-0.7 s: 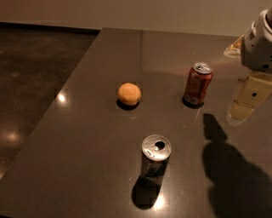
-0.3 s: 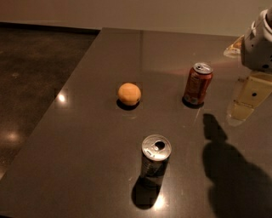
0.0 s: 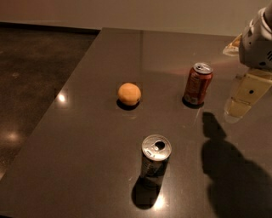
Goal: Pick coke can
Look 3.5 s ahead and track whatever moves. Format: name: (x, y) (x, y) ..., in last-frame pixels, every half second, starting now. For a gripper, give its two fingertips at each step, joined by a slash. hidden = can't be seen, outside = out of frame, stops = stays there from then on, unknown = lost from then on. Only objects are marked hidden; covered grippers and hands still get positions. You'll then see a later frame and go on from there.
red coke can: (198, 84) (198, 84) (198, 84) (198, 84) (198, 84) (197, 84) (196, 82) (191, 72)
robot gripper: (231, 119)/(225, 52) (222, 104)/(225, 47) (210, 95)/(221, 47) (202, 94)/(215, 51) (196, 92)/(209, 57) (192, 89)/(203, 62) (190, 82)/(197, 66) (186, 73)/(193, 54)

